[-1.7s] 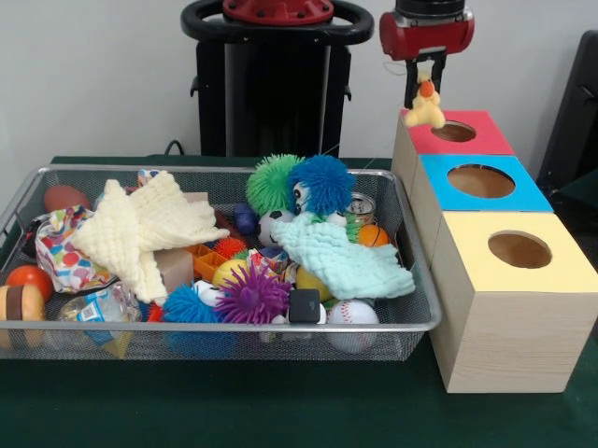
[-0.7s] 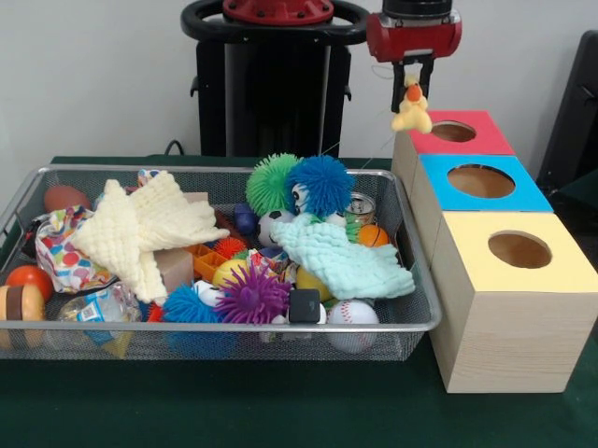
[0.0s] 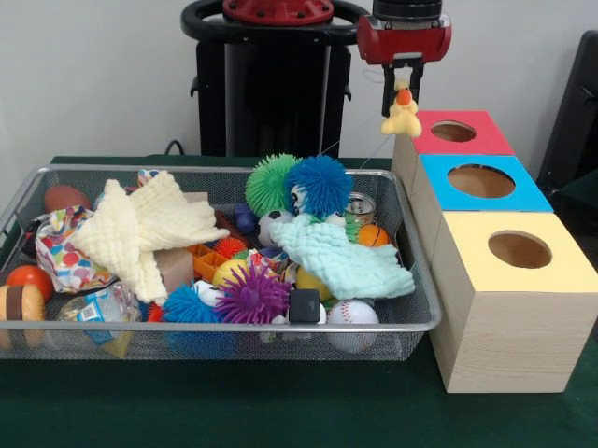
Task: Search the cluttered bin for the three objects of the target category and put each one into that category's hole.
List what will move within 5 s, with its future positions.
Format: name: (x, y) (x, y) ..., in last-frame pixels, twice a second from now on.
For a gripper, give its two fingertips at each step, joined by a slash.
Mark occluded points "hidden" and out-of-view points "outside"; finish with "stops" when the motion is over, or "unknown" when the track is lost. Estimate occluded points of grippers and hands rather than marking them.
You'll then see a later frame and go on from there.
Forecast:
yellow plush duck: (402, 113) (400, 114) (399, 108) (398, 94) (396, 84) (399, 83) (404, 94) (405, 98) (411, 100) (418, 100) (419, 100)
blue spiky ball with eyes: (319, 187) (319, 187) (321, 186) (326, 184) (332, 181) (335, 180) (340, 179) (342, 179) (344, 178) stops
green spiky ball: (278, 185) (278, 185) (278, 184) (279, 184) (282, 183) (282, 183) (284, 182) (286, 182) (288, 181) stops
gripper: (400, 113)/(394, 114) (396, 116)/(389, 116) (397, 112)/(391, 112) (398, 97)/(392, 97) (394, 84)/(388, 84) (396, 83)/(390, 83) (401, 92)/(395, 93) (406, 101)/(400, 101) (408, 105)/(403, 106) (417, 106)/(411, 106) (417, 105)/(412, 105)

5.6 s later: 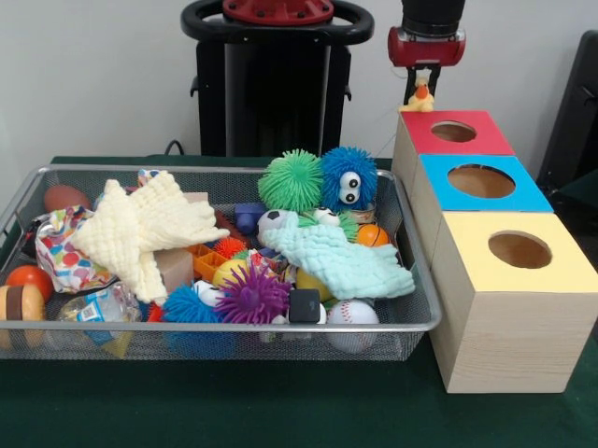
yellow plush duck: (420, 99) (422, 98) (423, 97) (424, 98) (422, 99) (421, 99) (425, 98) (429, 99) (433, 104) (440, 110) (442, 114)
gripper: (418, 104)/(412, 104) (419, 101)/(414, 102) (421, 98)/(415, 99) (423, 99)/(417, 99) (419, 102)/(413, 102) (418, 102)/(413, 102) (423, 100)/(417, 100) (427, 98)/(421, 98) (430, 100)/(424, 101) (438, 110)/(432, 110) (440, 112)/(433, 113)

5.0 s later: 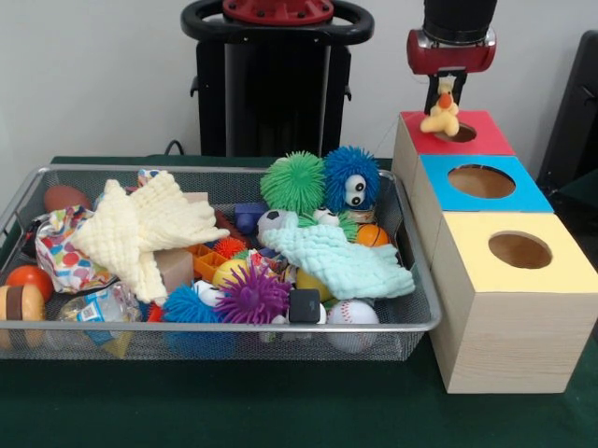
yellow plush duck: (442, 114) (451, 115) (457, 119) (457, 122) (457, 124) (457, 124) (458, 122) (461, 117) (459, 114) (452, 114) (447, 114)
gripper: (440, 112)/(433, 113) (444, 114)/(438, 115) (455, 115)/(449, 115) (453, 121)/(447, 122) (454, 124)/(447, 124) (454, 124)/(447, 124) (455, 121)/(449, 121) (457, 116)/(451, 116) (458, 114)/(451, 115) (451, 114)/(445, 115) (444, 114)/(438, 114)

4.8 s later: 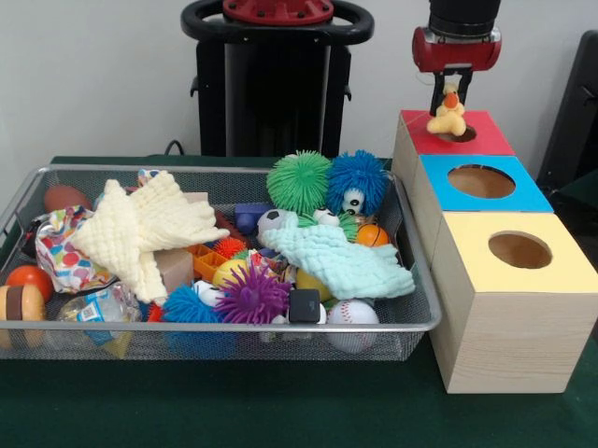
green spiky ball: (300, 182) (300, 182) (300, 182) (301, 181) (304, 180) (305, 180) (275, 188) (261, 191) stops
gripper: (445, 114)/(439, 114) (443, 115)/(437, 115) (442, 113)/(436, 114) (448, 111)/(442, 111) (453, 109)/(447, 109) (453, 109)/(445, 110) (466, 108)/(439, 110) (470, 107)/(442, 109) (469, 105)/(441, 107) (470, 96)/(443, 97) (458, 90)/(428, 91)

